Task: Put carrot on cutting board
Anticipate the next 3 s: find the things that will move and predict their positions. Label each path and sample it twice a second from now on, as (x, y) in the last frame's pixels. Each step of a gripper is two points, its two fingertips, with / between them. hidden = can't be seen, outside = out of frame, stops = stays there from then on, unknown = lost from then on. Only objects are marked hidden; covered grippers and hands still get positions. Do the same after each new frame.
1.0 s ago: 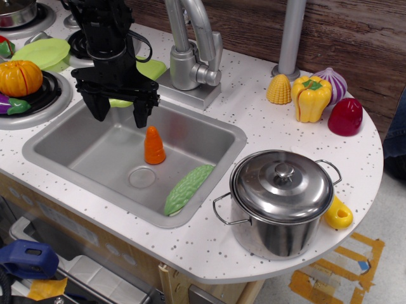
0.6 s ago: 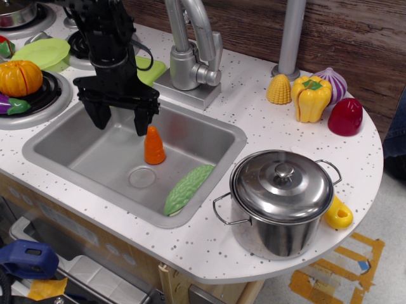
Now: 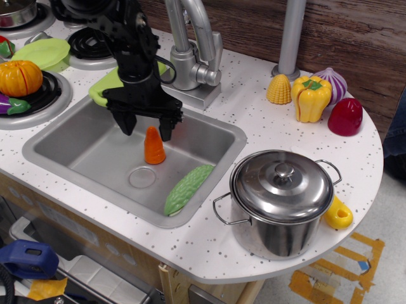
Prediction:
orange toy carrot: (154, 146) (154, 146) (154, 146) (154, 147) (151, 151) (131, 121) (110, 91)
black robot gripper: (128, 134)/(166, 141) (133, 134)/(168, 141) (134, 139)/(167, 145) (138, 144)/(165, 149) (141, 149)/(162, 153) (121, 119)/(143, 124) (101, 89)/(125, 96)

